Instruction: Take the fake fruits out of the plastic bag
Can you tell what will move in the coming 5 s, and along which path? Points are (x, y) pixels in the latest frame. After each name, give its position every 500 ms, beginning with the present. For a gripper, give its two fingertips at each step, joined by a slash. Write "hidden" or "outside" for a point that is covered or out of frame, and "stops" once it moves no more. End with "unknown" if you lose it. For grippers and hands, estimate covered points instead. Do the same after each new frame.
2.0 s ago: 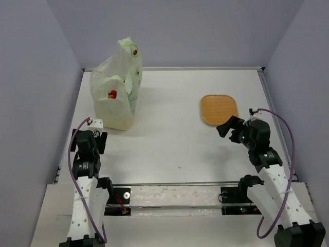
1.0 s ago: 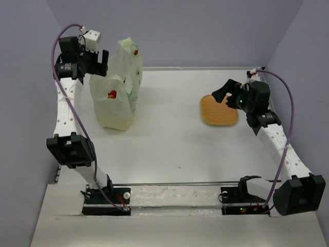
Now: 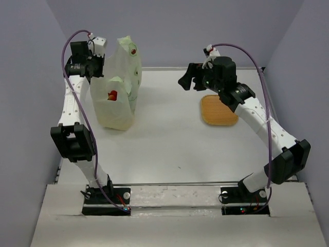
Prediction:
pale green plastic bag: (117, 89) (140, 112) (144, 113) (145, 118) (145, 115) (143, 114) (141, 115) (140, 113) (142, 111) (141, 111) (144, 109)
red lychee cluster with leaves: (113, 97) (136, 107) (137, 114) (136, 117) (135, 117) (135, 117) (136, 116) (141, 111) (146, 106) (174, 90) (206, 88)
dark purple grape bunch: hidden (141, 98) (142, 108) (142, 110) hidden hidden hidden hidden (134, 105) (138, 101) (139, 100)
robot's left gripper: (103, 70)/(103, 70) (131, 87)/(131, 87) (135, 104)/(135, 104) (134, 110)/(134, 110) (134, 107)/(134, 107) (136, 103)/(136, 103) (136, 103)/(136, 103) (133, 102)/(133, 102) (132, 92)/(132, 92) (132, 87)/(132, 87) (132, 86)/(132, 86)
robot's right gripper: (178, 81)/(191, 80) (146, 94)/(152, 91) (151, 130)/(156, 127) (147, 136)/(155, 130) (136, 120)/(146, 115) (137, 109)/(151, 107) (140, 117)/(143, 116) (143, 105)/(143, 105) (143, 93)/(143, 93) (161, 67)/(161, 67) (210, 68)/(210, 68)

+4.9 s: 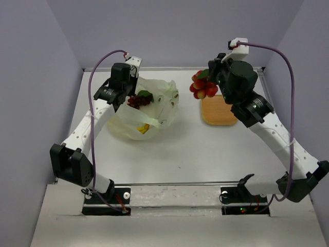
pale green plastic bag: (143, 109) (144, 109) (144, 110) (144, 110) (144, 110) (144, 110) (143, 112) (142, 114) (143, 116) (140, 116) (138, 116)
red lychee cluster with leaves: (205, 85) (212, 101) (226, 102) (225, 104) stops
robot's left gripper: (132, 86)/(132, 86) (130, 84)/(130, 84) (131, 86)/(131, 86) (131, 86)/(131, 86) (132, 86)/(132, 86) (132, 88)/(132, 88) (131, 100)/(131, 100) (129, 97)/(129, 97) (131, 107)/(131, 107) (128, 103)/(128, 103) (124, 104)/(124, 104)
robot's right gripper: (207, 60)/(207, 60) (220, 82)/(220, 82) (222, 96)/(222, 96) (213, 102)/(219, 105) (207, 104)/(221, 107) (178, 98)/(190, 94) (146, 110)/(152, 108) (142, 146)/(152, 139) (134, 122)/(146, 117) (128, 130)/(140, 123) (127, 133)/(135, 127)

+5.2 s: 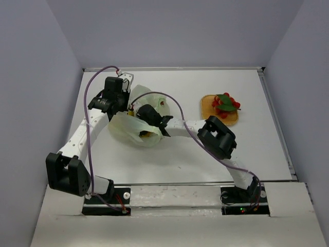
pale green plastic bag: (138, 117) (140, 114) (142, 112) (145, 111) (145, 112) stops
yellow banana bunch: (138, 123) (143, 113) (161, 93) (198, 78) (210, 101) (212, 106) (212, 107) (215, 105) stops
robot's left gripper: (124, 104)/(124, 104) (124, 103)/(124, 103) (123, 90)/(123, 90) (124, 92)/(124, 92) (124, 92)/(124, 92) (124, 93)/(124, 93) (125, 93)/(125, 93) (126, 94)/(126, 94) (128, 95)/(128, 95) stops
robot's right gripper: (131, 135)/(138, 128) (134, 121)/(143, 114) (142, 108)/(151, 101) (195, 78)/(206, 77) (199, 105)/(210, 105) (202, 111)/(213, 110) (203, 111)/(215, 110) (203, 108)/(216, 107) (182, 91)/(195, 88) (149, 103)/(155, 98) (135, 114)/(143, 113)

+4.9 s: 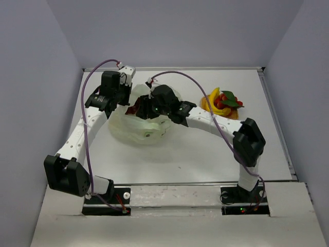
pale green plastic bag: (144, 114) (142, 113) (143, 110) (142, 109) (141, 109) (145, 111) (147, 122) (147, 118) (152, 119) (154, 117) (154, 113)
dark purple grape bunch: (139, 106) (140, 106) (144, 103) (146, 101) (146, 100) (146, 102) (144, 116) (141, 115) (149, 113) (156, 110) (161, 103)
robot's left gripper: (128, 97)/(128, 97) (131, 95)/(131, 95) (139, 95)/(139, 95) (139, 96)/(139, 96) (127, 100)/(127, 100) (144, 102)/(144, 102) (150, 107)/(150, 107) (142, 101)/(142, 101) (149, 105)/(149, 105) (145, 103)/(145, 103) (137, 97)/(137, 97)
robot's right gripper: (136, 114)/(142, 112) (134, 105)/(147, 110) (143, 97)/(154, 105) (148, 104)/(148, 104) (158, 104)/(158, 104) (148, 113)/(148, 113) (139, 115)/(145, 117) (142, 103)/(156, 108) (149, 104)/(156, 107) (156, 109)/(157, 110) (155, 102)/(157, 102)

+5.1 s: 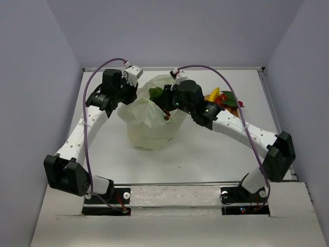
pale green plastic bag: (154, 112) (157, 113) (157, 110) (157, 111) (158, 112) (158, 112) (158, 112) (158, 112) (157, 113) (154, 120) (154, 127)
dark purple grape bunch: (162, 102) (167, 81) (198, 68) (223, 89) (225, 103) (222, 107) stops
green grape leaf: (155, 93) (159, 67) (172, 46) hidden hidden hidden hidden hidden hidden hidden (186, 108)
robot's left gripper: (137, 96)/(137, 96) (134, 90)/(134, 90) (131, 91)/(131, 91) (129, 90)/(129, 90) (129, 90)/(129, 90) (129, 91)/(129, 91) (130, 92)/(130, 92) (131, 94)/(131, 94) (131, 93)/(131, 93) (132, 97)/(132, 97) (138, 106)/(138, 106)
robot's right gripper: (155, 101)/(156, 100) (156, 82)/(158, 81) (198, 42)/(201, 42) (233, 80)/(235, 80) (228, 89)/(230, 89) (220, 92)/(230, 91) (214, 89)/(229, 87) (211, 81)/(228, 78) (166, 81)/(175, 75) (146, 116)/(148, 114) (135, 130)/(147, 126)

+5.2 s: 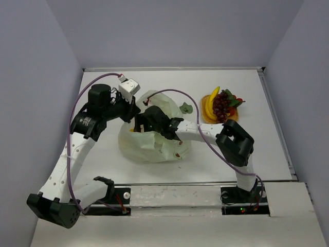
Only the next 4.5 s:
pale green plastic bag: (154, 130) (153, 106) (152, 115) (151, 111) (153, 107) (152, 105) (151, 104) (152, 105) (149, 109) (147, 113)
small yellow fruit: (132, 134) (143, 123) (146, 121) (146, 119) (151, 112) (151, 111) (152, 111) (151, 112) (147, 115) (144, 119)
robot's left gripper: (141, 109)/(141, 109) (144, 67)/(144, 67) (141, 113)/(141, 113) (141, 116)/(141, 116) (143, 122)/(143, 122) (143, 121)/(143, 121) (143, 120)/(143, 120) (141, 118)/(141, 118) stops
robot's right gripper: (135, 130)/(148, 127) (137, 106)/(152, 103) (144, 117)/(158, 115) (144, 117)/(160, 116) (145, 104)/(157, 111) (145, 108)/(155, 113) (151, 103)/(151, 104) (152, 105)/(160, 108) (146, 112)/(159, 111) (144, 119)/(157, 115)

